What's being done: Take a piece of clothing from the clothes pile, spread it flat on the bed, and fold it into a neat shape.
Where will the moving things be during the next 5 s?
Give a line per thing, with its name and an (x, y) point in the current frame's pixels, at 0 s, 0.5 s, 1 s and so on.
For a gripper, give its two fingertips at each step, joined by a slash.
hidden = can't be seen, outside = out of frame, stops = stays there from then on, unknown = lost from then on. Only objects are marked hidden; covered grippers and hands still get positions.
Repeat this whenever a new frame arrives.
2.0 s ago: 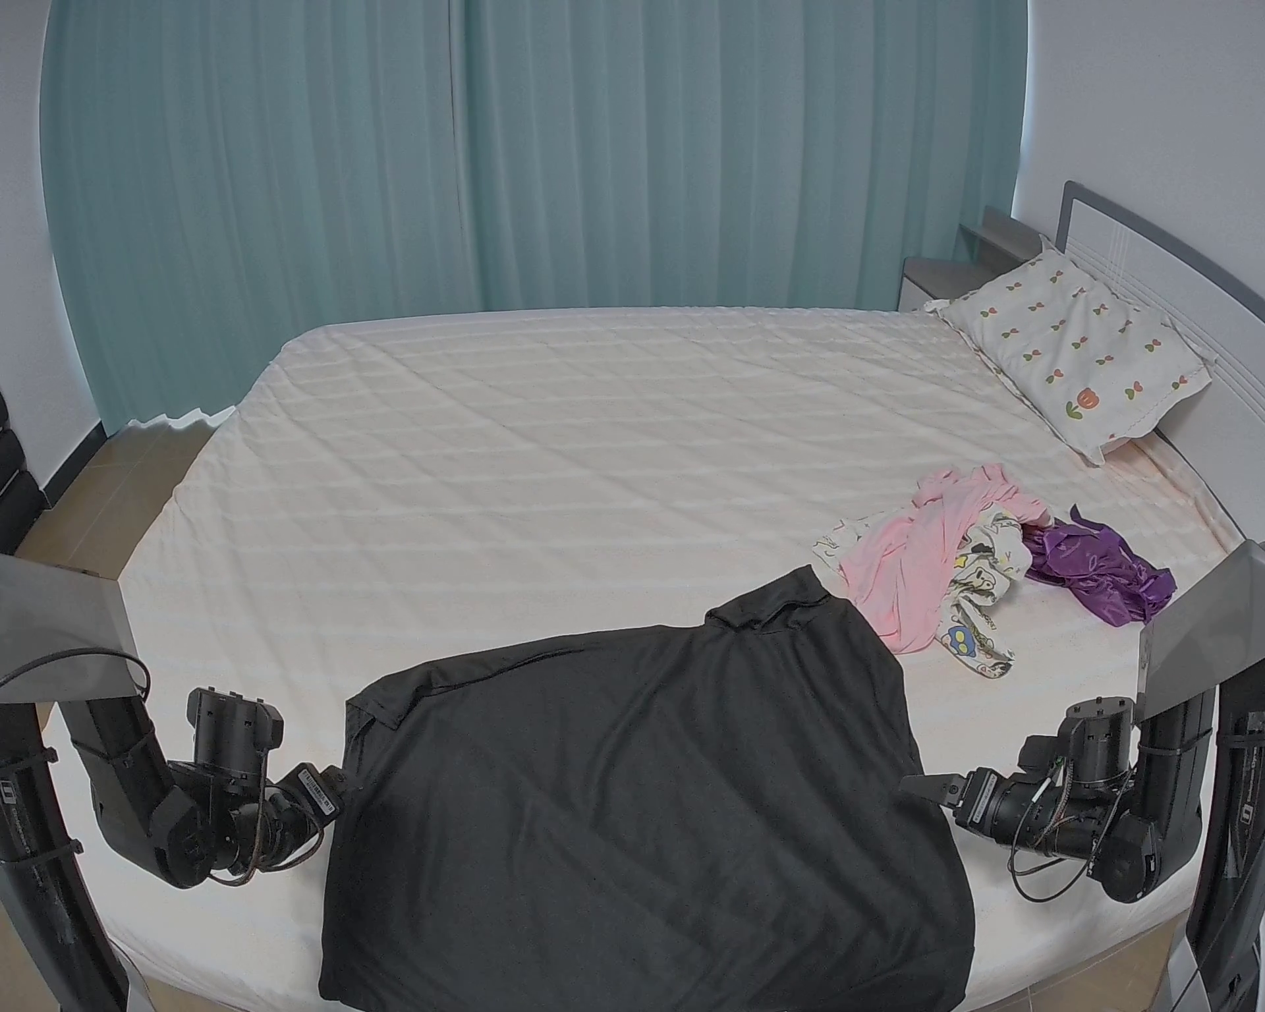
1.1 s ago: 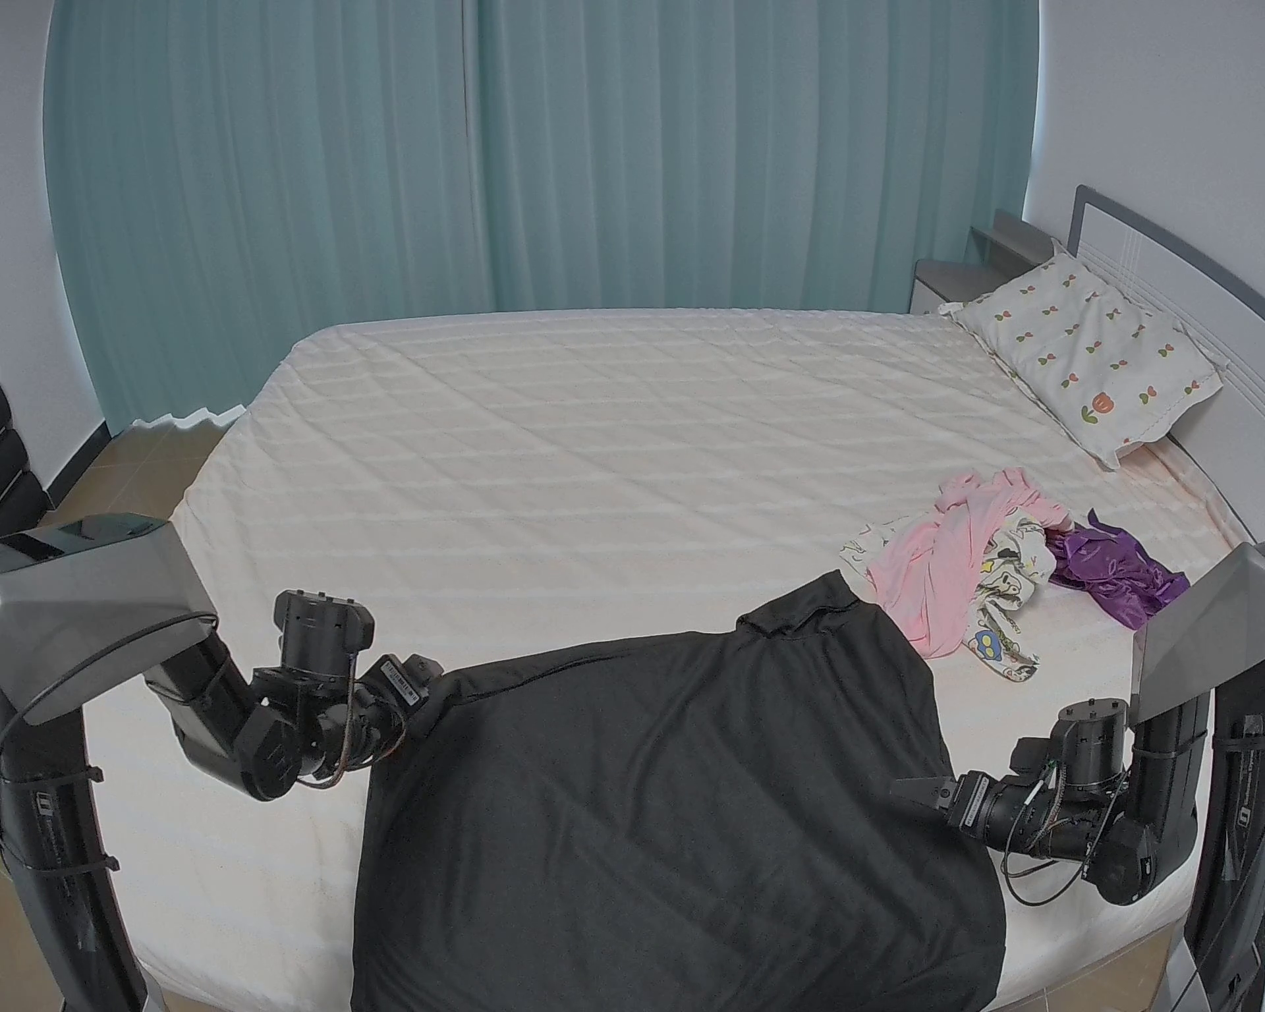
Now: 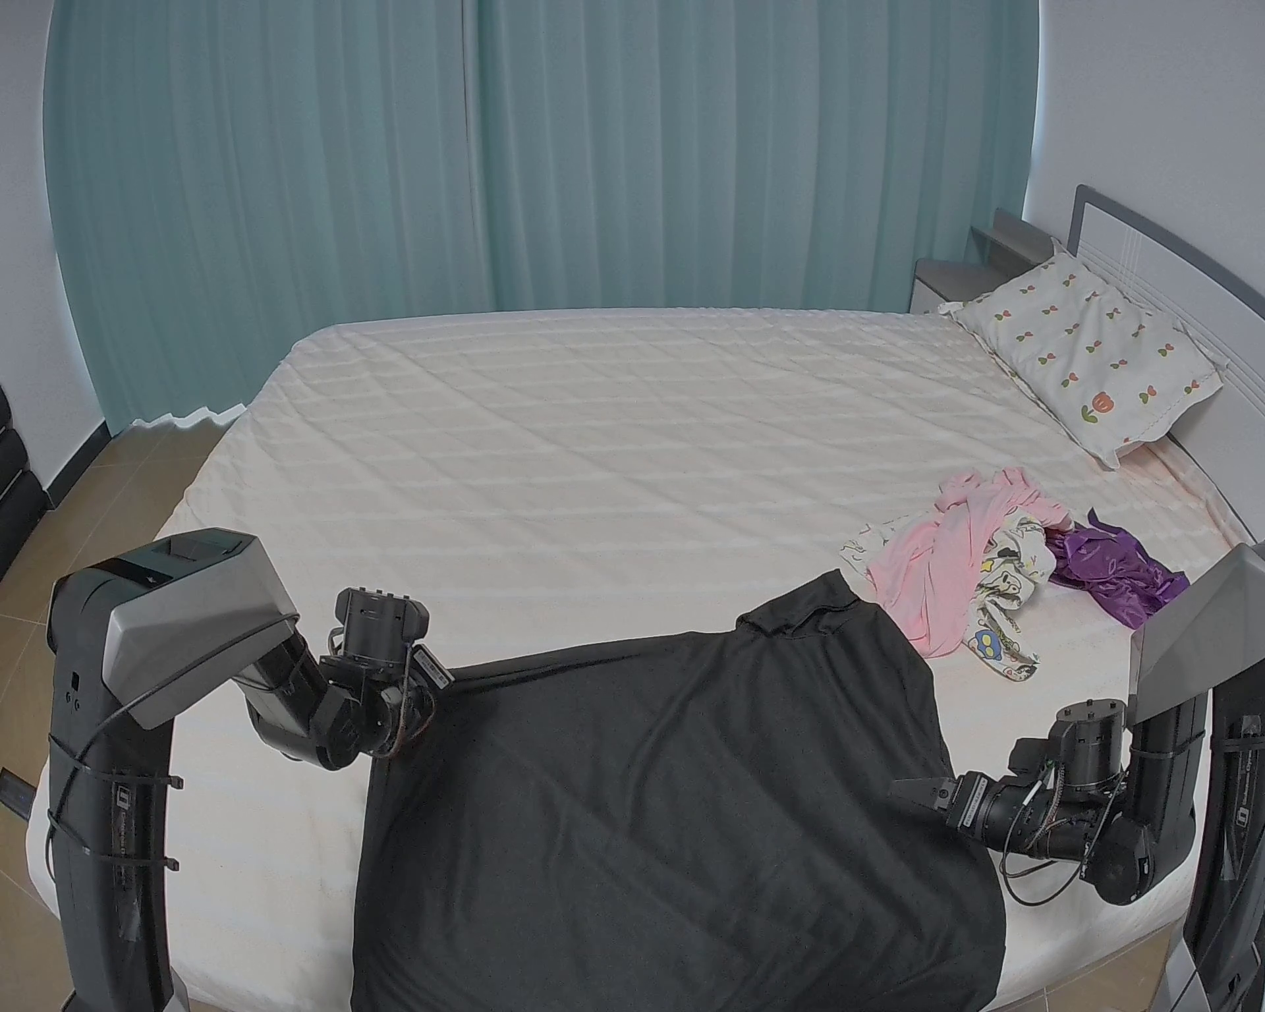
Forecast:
robot's left gripper: (415, 689)/(418, 686) (390, 638)/(394, 635) (363, 667)/(419, 616) (363, 699)/(405, 630) (364, 713)/(398, 636) stops
robot's right gripper: (895, 787)/(947, 814) (890, 750)/(941, 777) (859, 640)/(908, 674) (795, 556)/(842, 607) (748, 579)/(798, 630) (743, 566)/(792, 615) (764, 460)/(801, 509) (769, 495)/(816, 534) (790, 458)/(827, 510) (794, 515)/(840, 561) (796, 530)/(841, 580)

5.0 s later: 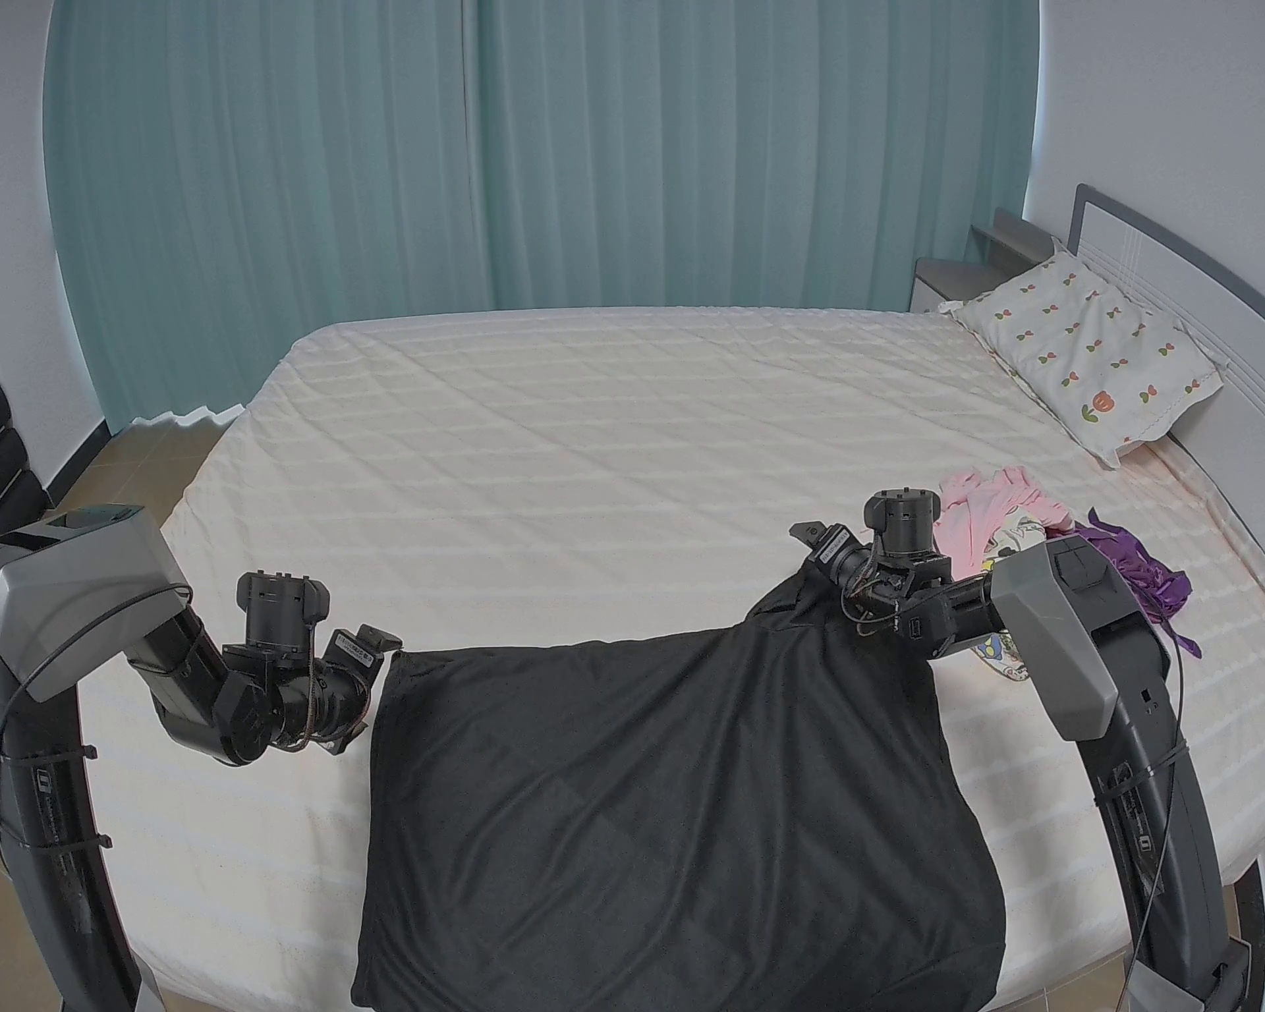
dark gray T-shirt: (686, 828) (686, 828) (686, 828) (686, 828) (686, 828) (684, 828) (682, 828) (682, 828) (684, 791) (687, 744) (690, 698)
robot's left gripper: (363, 722)/(398, 645) (363, 723)/(398, 646) (365, 714)/(400, 638) (366, 693)/(409, 625) (376, 670)/(435, 624) (387, 646)/(390, 643) (366, 634)/(378, 626) (330, 660)/(382, 606) (326, 792)/(380, 728) (342, 842)/(399, 782) (366, 842)/(432, 794)
robot's right gripper: (796, 530)/(841, 580) (763, 535)/(805, 588) (779, 501)/(818, 557) (810, 553)/(853, 607) (863, 596)/(907, 648) (875, 597)/(919, 650) (879, 599)/(922, 653) (898, 628)/(942, 683) (928, 680)/(970, 732) (924, 724)/(968, 774) (922, 730)/(966, 779)

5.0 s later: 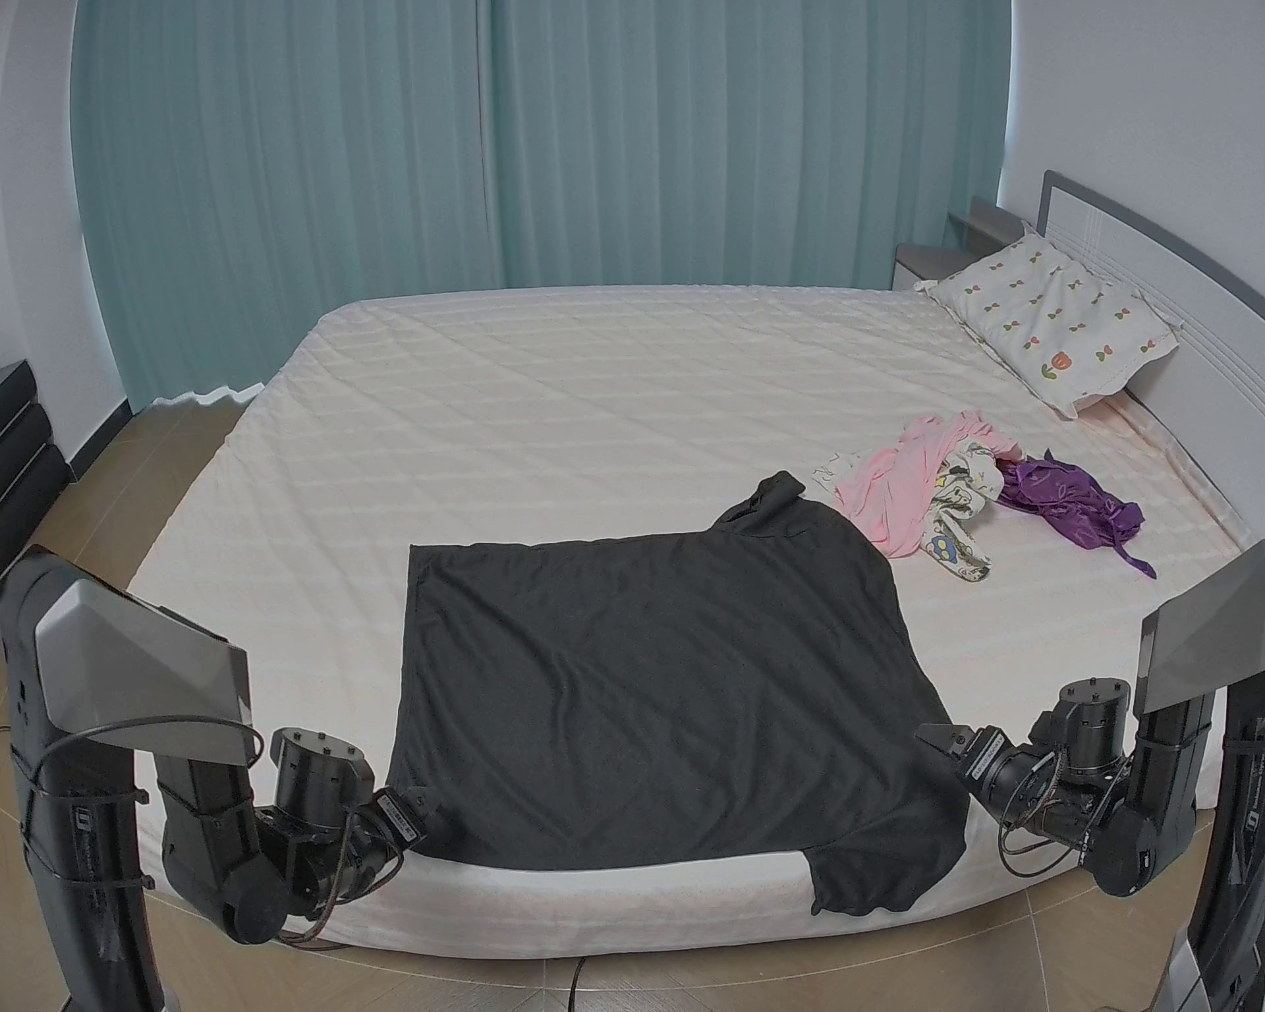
robot's left gripper: (366, 842)/(432, 794) (371, 839)/(442, 798) (396, 821)/(400, 817) (390, 806)/(394, 802) stops
robot's right gripper: (922, 730)/(966, 779) (922, 730)/(966, 779) (925, 744)/(973, 781) (924, 755)/(974, 780) (935, 731)/(955, 741) (934, 660)/(937, 662) (905, 640)/(934, 656) (939, 696)/(980, 729) (921, 815)/(972, 823) (888, 845)/(950, 840) (916, 849)/(924, 848)

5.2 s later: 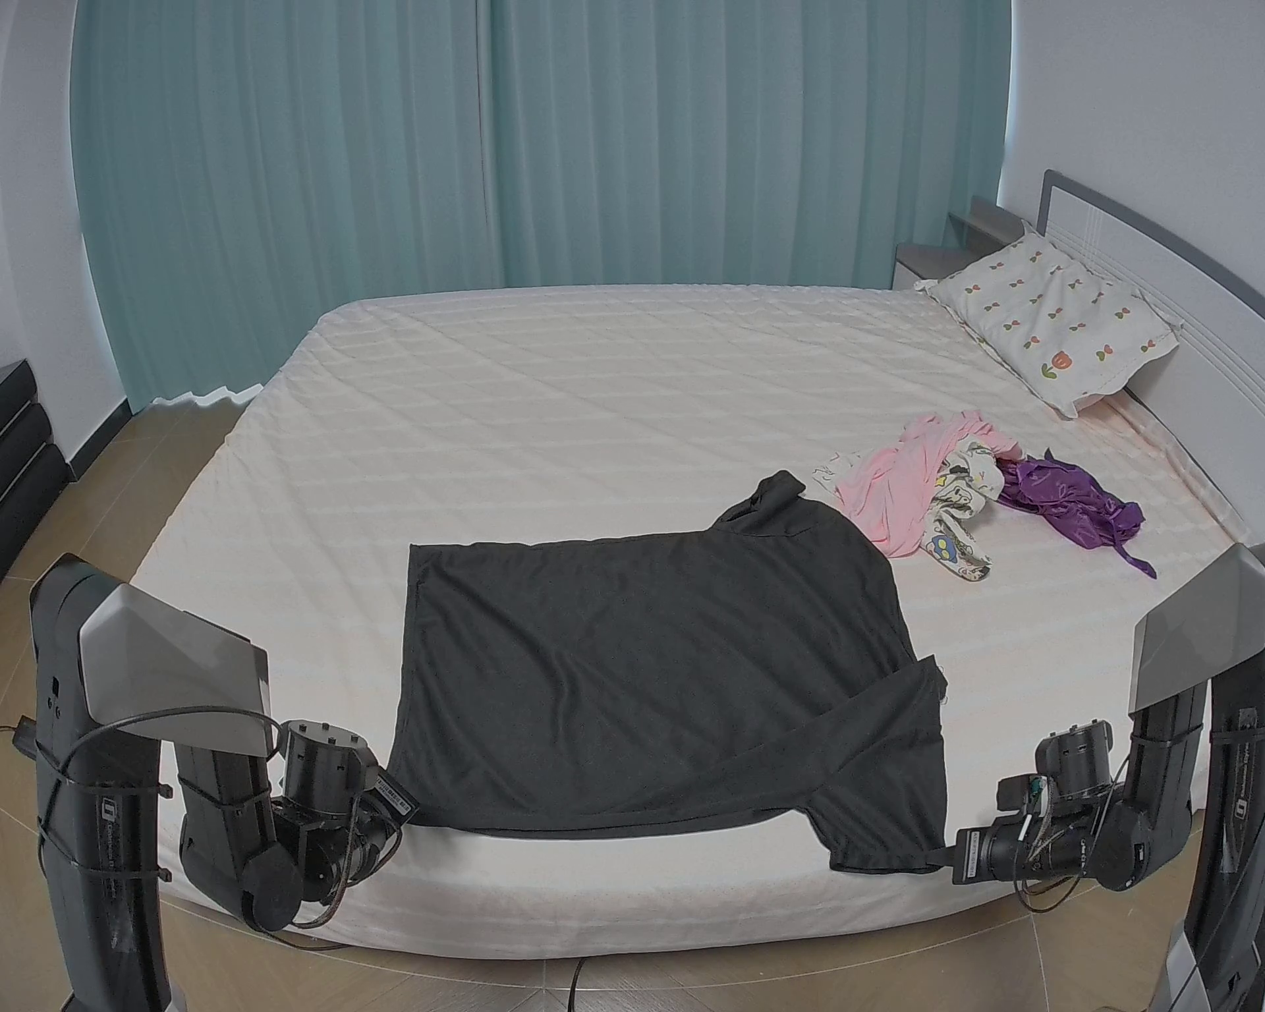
dark gray T-shirt: (682, 678) (689, 690) (694, 704) (695, 724) (690, 738) (684, 721) (684, 700) (684, 691) stops
robot's left gripper: (390, 803)/(393, 799) (379, 799)/(384, 795) (370, 819)/(375, 816) (366, 858)/(372, 856) (369, 890)/(375, 889) (369, 825)/(374, 822) (371, 783)/(376, 780) (379, 748)/(384, 745) (369, 802)/(375, 799) (365, 832)/(371, 830) (380, 742)/(385, 739)
robot's right gripper: (930, 854)/(934, 854) (967, 884)/(970, 885) (985, 930)/(989, 930) (994, 945)/(998, 944) (999, 944)/(1002, 944) (992, 833)/(996, 833) (977, 732)/(981, 732) (964, 664)/(968, 665) (998, 734)/(1002, 734) (1019, 737)/(1023, 737) (988, 694)/(992, 694)

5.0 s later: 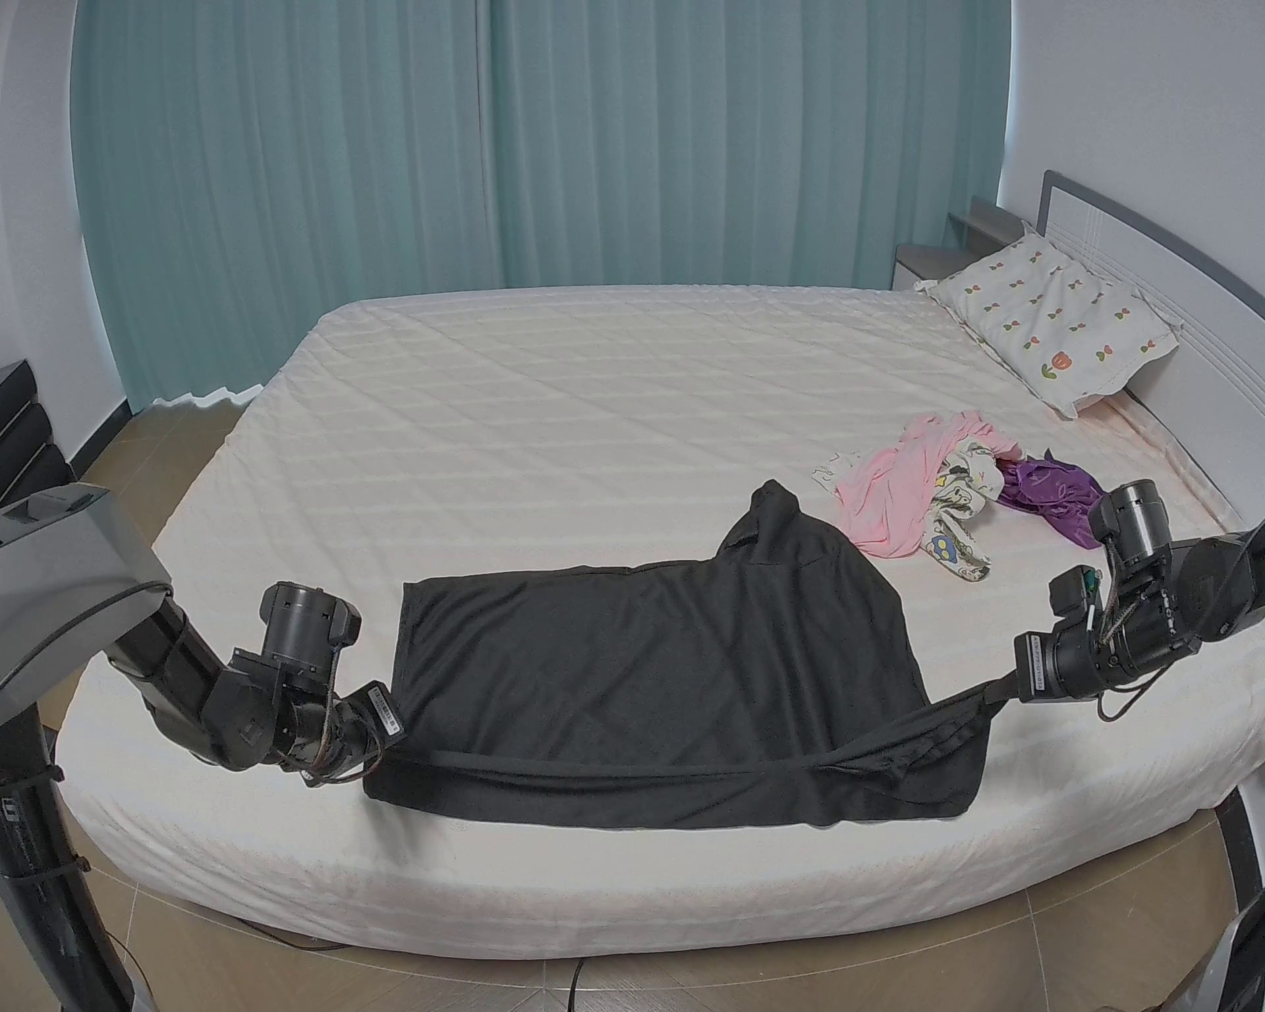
robot's left gripper: (380, 742)/(385, 739) (388, 712)/(393, 709) (394, 697)/(406, 686) (360, 717)/(409, 653) (358, 747)/(397, 670) stops
robot's right gripper: (988, 694)/(992, 694) (957, 669)/(961, 670) (941, 649)/(945, 651) (902, 618)/(950, 676) (854, 652)/(904, 712) (838, 673)/(893, 727) (862, 690)/(871, 698) (878, 686)/(881, 689) (874, 689)/(878, 693) (862, 755)/(926, 797) (873, 718)/(942, 769)

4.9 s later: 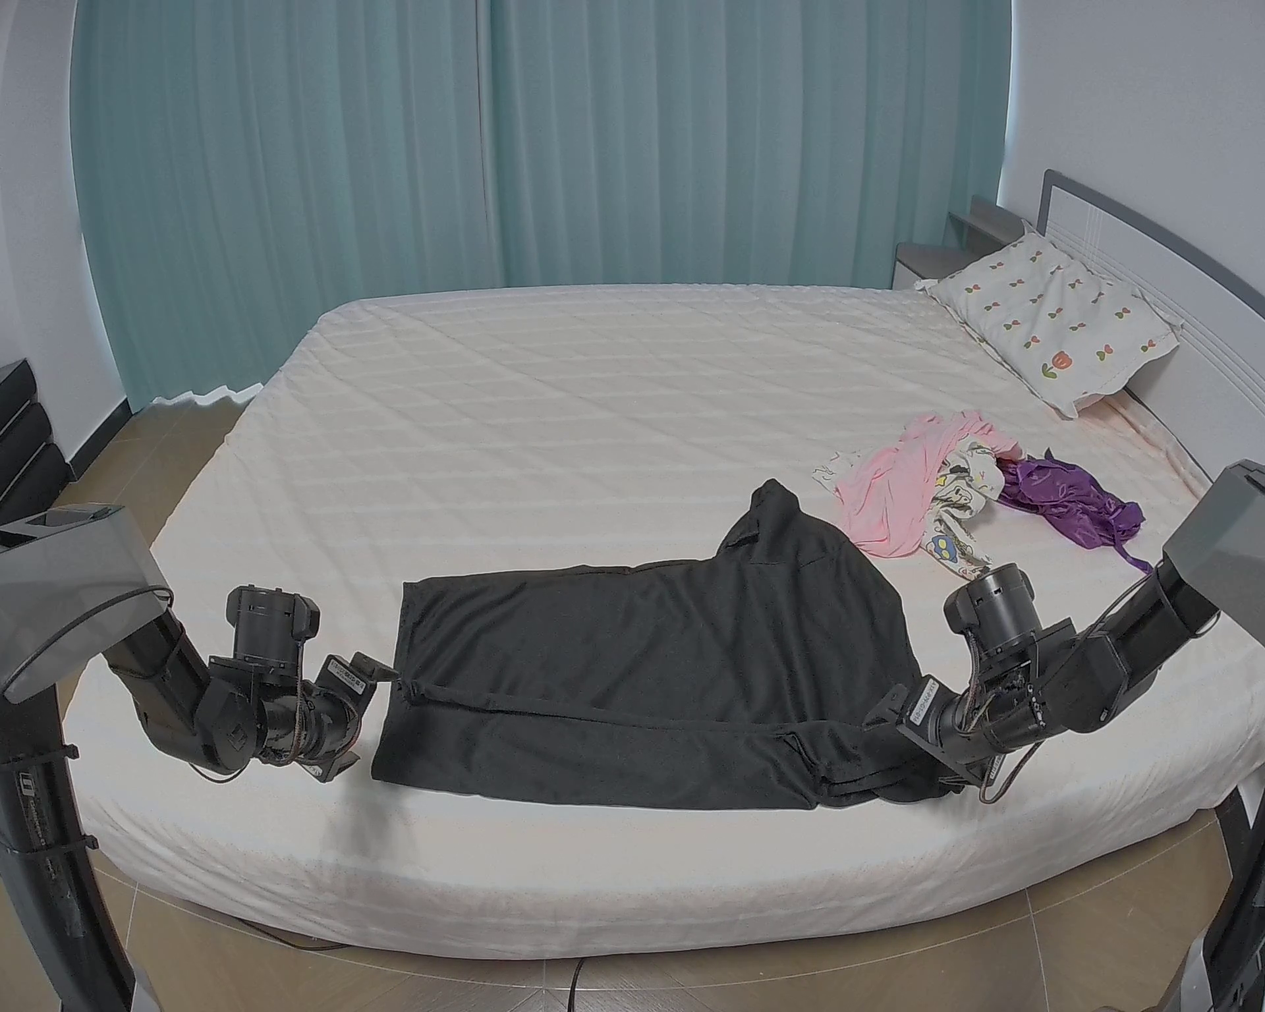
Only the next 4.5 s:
robot's left gripper: (356, 754)/(394, 678) (356, 754)/(394, 677) (356, 753)/(394, 677) (356, 754)/(394, 677) (355, 747)/(394, 670) (374, 709)/(429, 648) (396, 701)/(448, 655) (422, 687)/(425, 684) (409, 684)/(412, 681) (409, 685)/(412, 682)
robot's right gripper: (869, 723)/(940, 774) (877, 721)/(943, 771) (909, 750)/(913, 752) (935, 773)/(939, 776) (910, 741)/(978, 786) (901, 678)/(961, 723) (899, 691)/(956, 734) (886, 685)/(945, 705) (866, 706)/(921, 721) (890, 725)/(894, 726)

